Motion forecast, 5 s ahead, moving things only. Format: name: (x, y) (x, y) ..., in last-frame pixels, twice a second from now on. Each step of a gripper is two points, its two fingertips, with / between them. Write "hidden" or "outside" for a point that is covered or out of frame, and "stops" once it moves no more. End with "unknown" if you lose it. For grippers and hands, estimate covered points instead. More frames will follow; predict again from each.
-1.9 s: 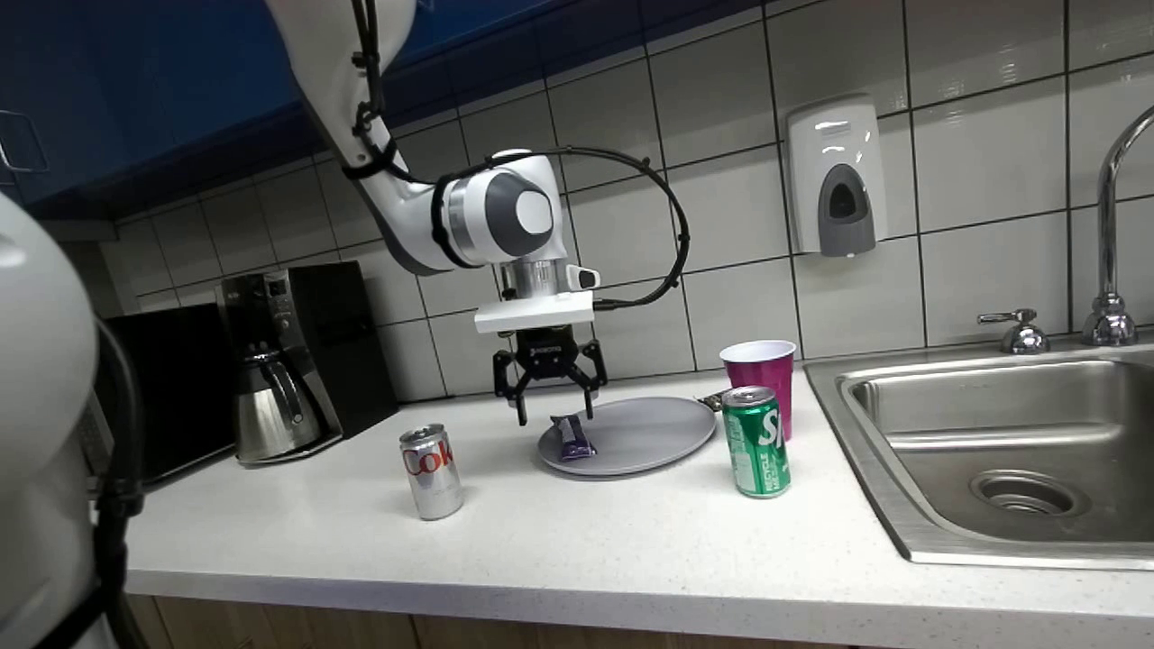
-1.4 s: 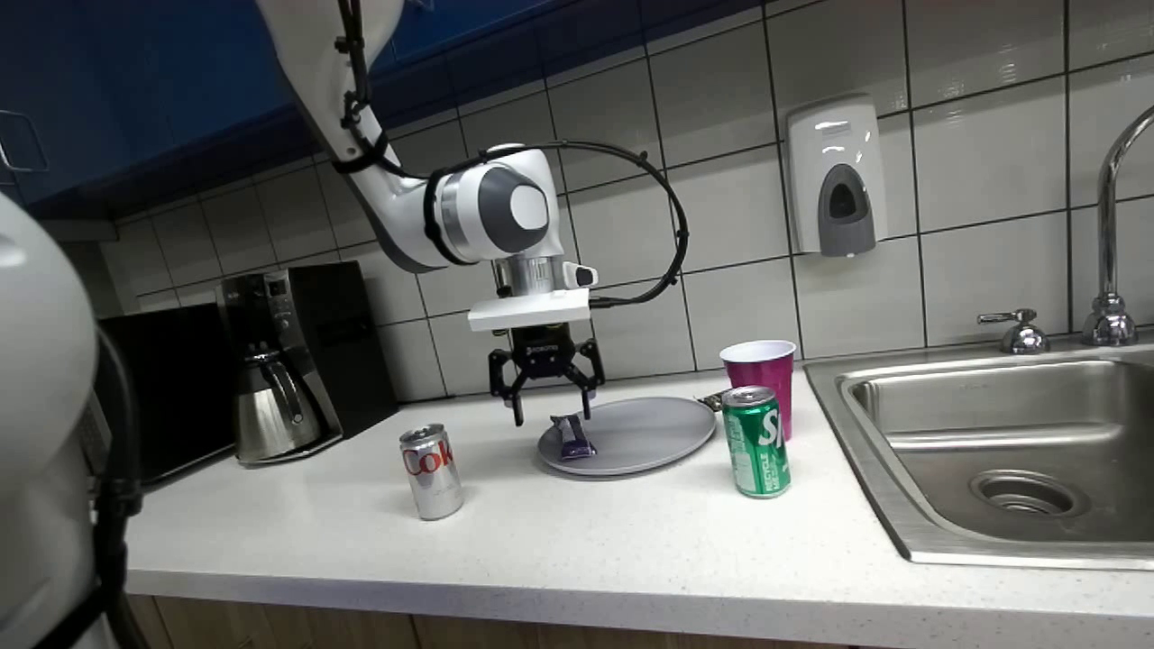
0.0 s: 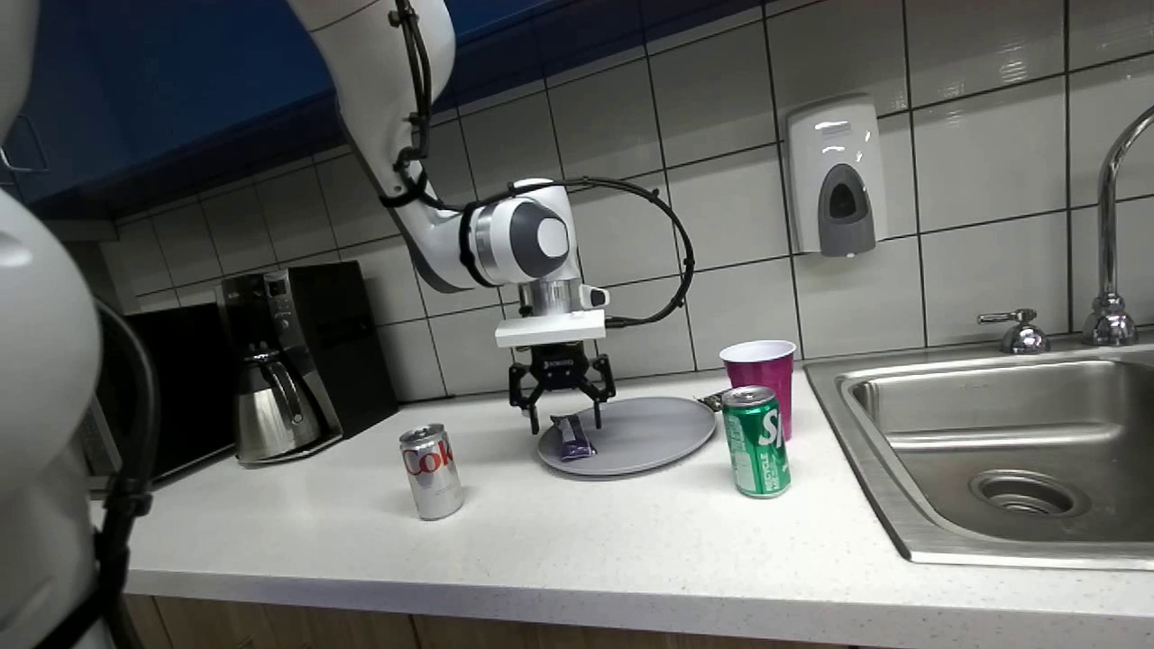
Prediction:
gripper: (596, 426)/(538, 433) (588, 432)/(549, 436) (573, 431)/(568, 432) (573, 431)/(570, 431) (588, 428)/(552, 432) (598, 427)/(540, 433) (592, 435)/(548, 439) (581, 434)/(563, 436) (576, 426)/(570, 427) stops

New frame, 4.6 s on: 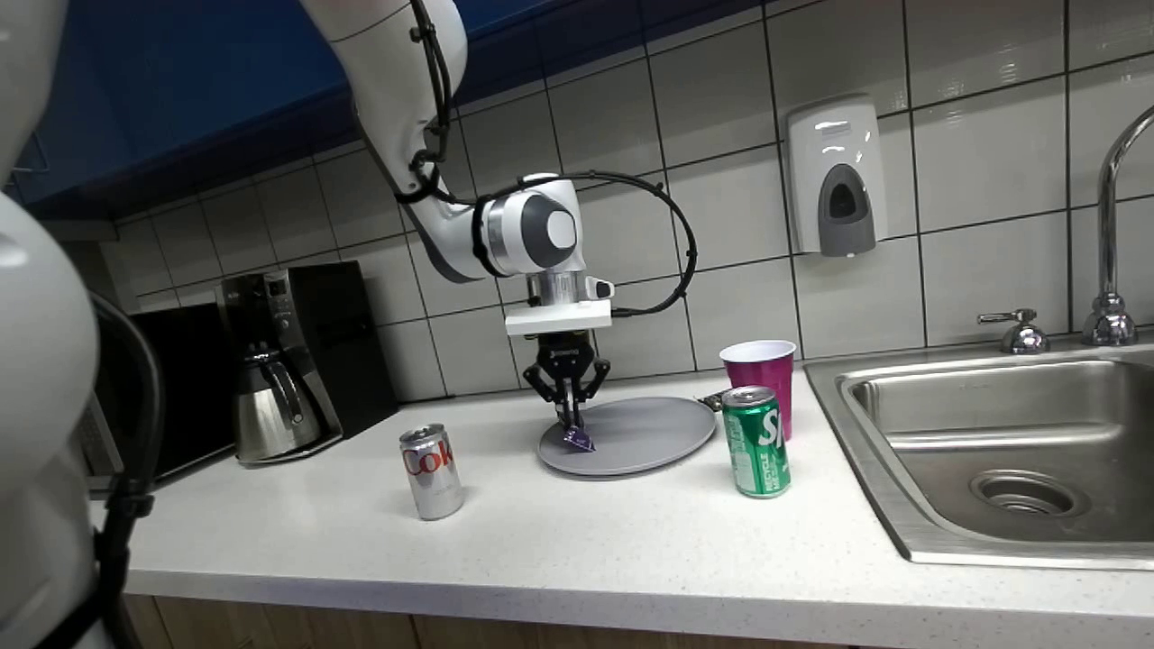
purple snack bar: (575, 434) (572, 425) (567, 416) (559, 406) (558, 400) (557, 398) (555, 401) (550, 405) stops
gripper: (576, 426)/(570, 426) (575, 419)/(570, 420) (567, 407)/(561, 408) (558, 397)/(552, 398) (555, 391)/(550, 392) (559, 393)/(554, 394) (558, 395)/(553, 396) (553, 396)/(548, 397) (565, 390)/(539, 395) (577, 375)/(531, 384) (579, 379)/(532, 388)

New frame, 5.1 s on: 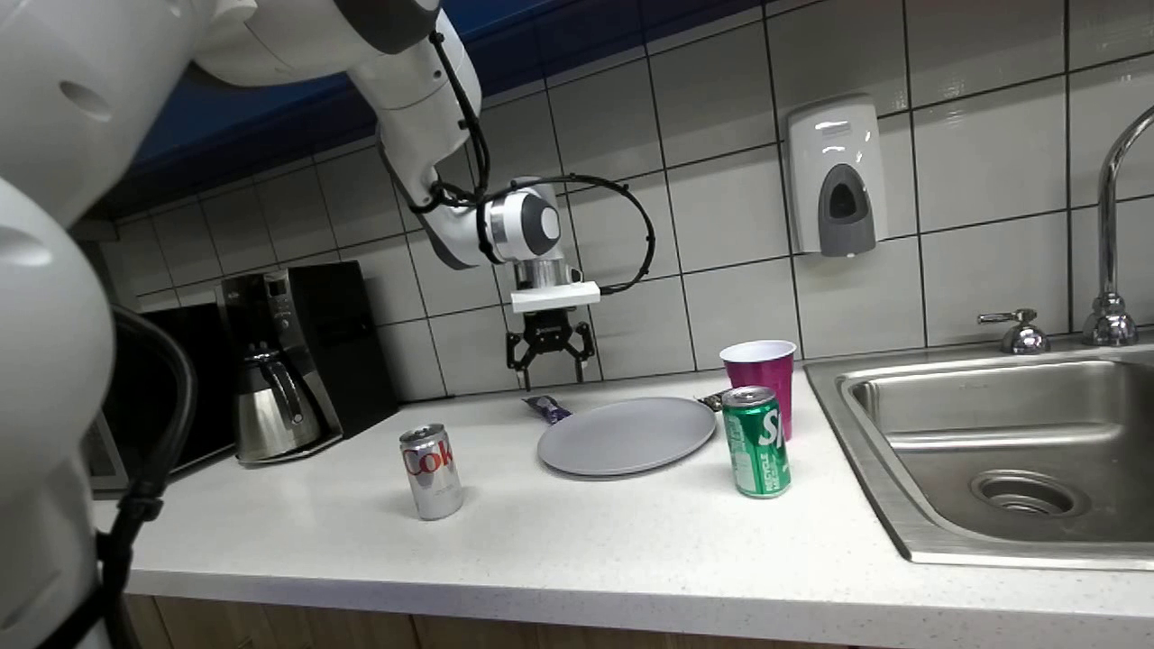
gripper: (578, 381)/(530, 390) (573, 391)/(523, 400) (564, 394)/(510, 402) (545, 398)/(489, 407) (531, 402)/(473, 412) (522, 407)/(465, 421) (510, 406)/(453, 422) (500, 412)/(444, 428) (491, 421)/(435, 440) (476, 423)/(420, 443) (471, 425)/(413, 445)

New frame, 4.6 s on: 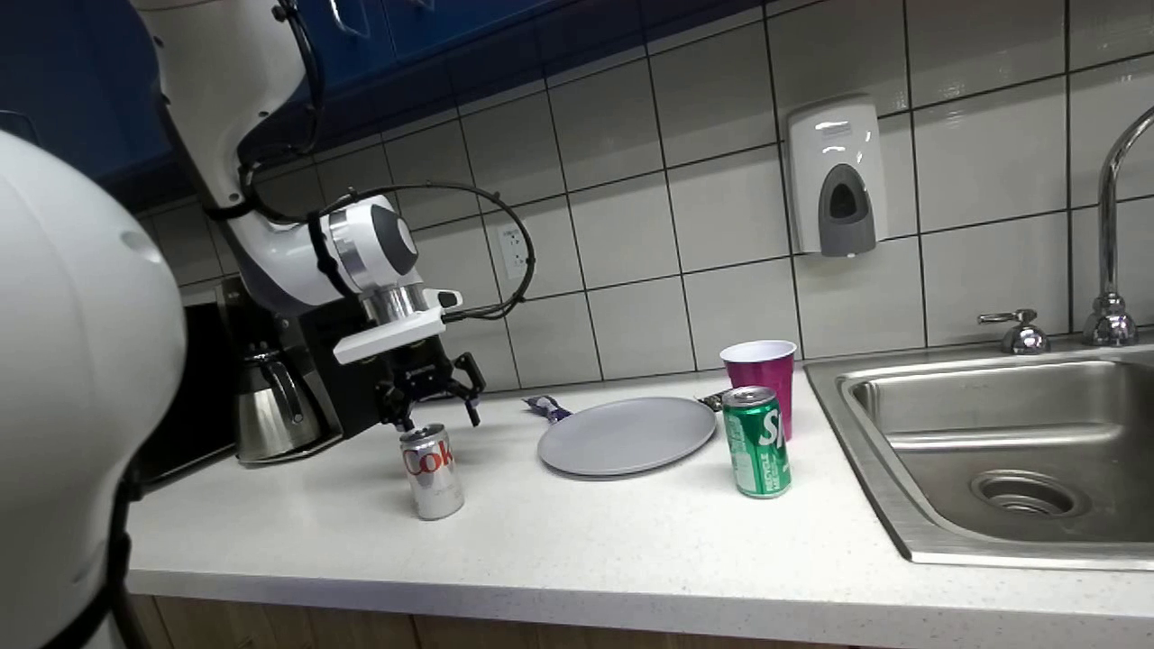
silver Diet Coke can: (431, 472) (431, 472) (431, 472) (431, 472) (431, 472) (431, 472) (432, 472) (436, 470) (439, 453) (462, 427) (497, 404)
gripper: (474, 423)/(418, 443) (470, 427)/(411, 447) (462, 434)/(401, 456) (460, 440)/(398, 462) (459, 443)/(395, 466) (461, 441)/(397, 464) (456, 448)/(410, 464) (457, 449)/(414, 463) (457, 432)/(415, 446) (482, 408)/(441, 422) (513, 381)/(473, 395)

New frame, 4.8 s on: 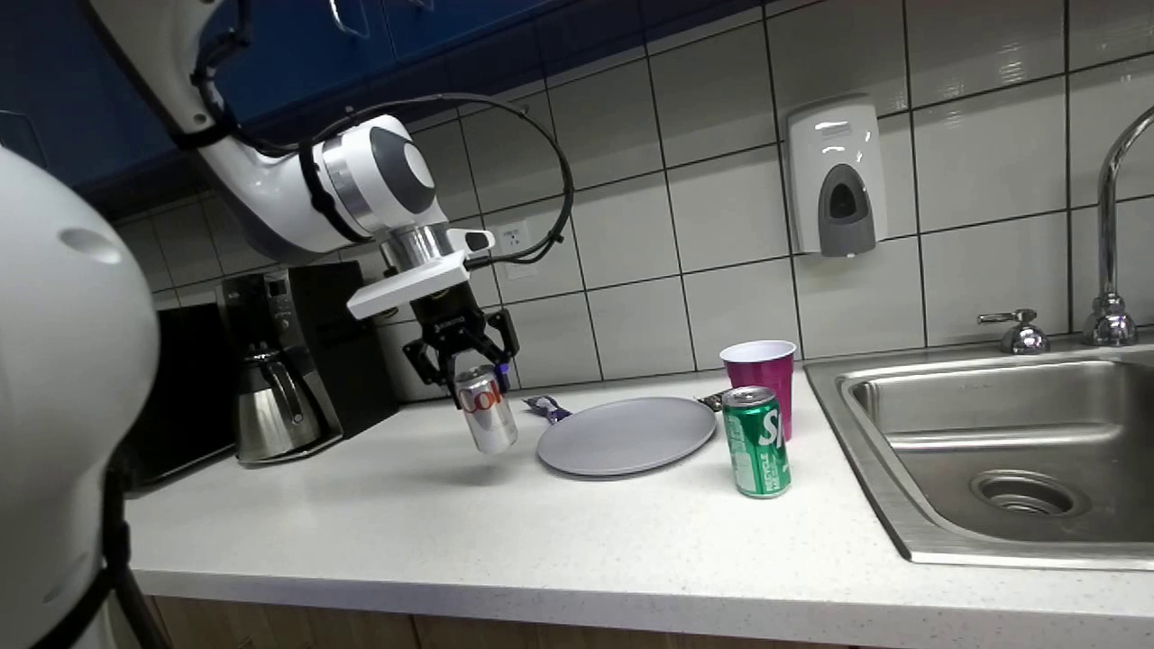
silver Diet Coke can: (485, 409) (516, 396) (547, 382) (566, 380) (578, 385) (586, 390) (591, 396) stops
gripper: (505, 391)/(464, 405) (532, 367)/(492, 381) (566, 360)/(527, 374) (592, 361)/(554, 374) (599, 368)/(563, 379) (604, 374)/(568, 385) (606, 379)/(570, 389) (617, 369)/(567, 383) (618, 360)/(566, 374) (613, 363)/(559, 378) (602, 375)/(544, 389)

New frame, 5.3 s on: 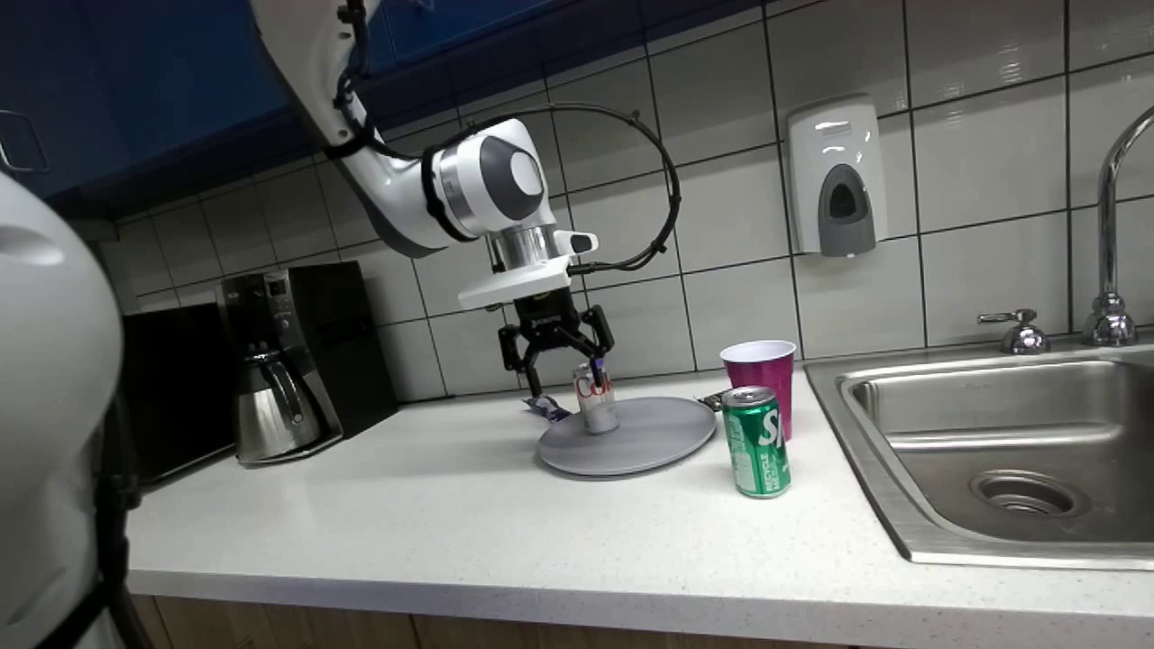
gripper: (598, 384)/(539, 395) (621, 404)/(563, 407) (635, 421)/(579, 417) (649, 437)/(595, 425) (686, 448)/(631, 429) (726, 456)/(668, 432) (752, 439)/(693, 416) (767, 427)/(707, 406) (784, 419)/(723, 400) (791, 423)/(729, 405) (787, 430)/(726, 413)

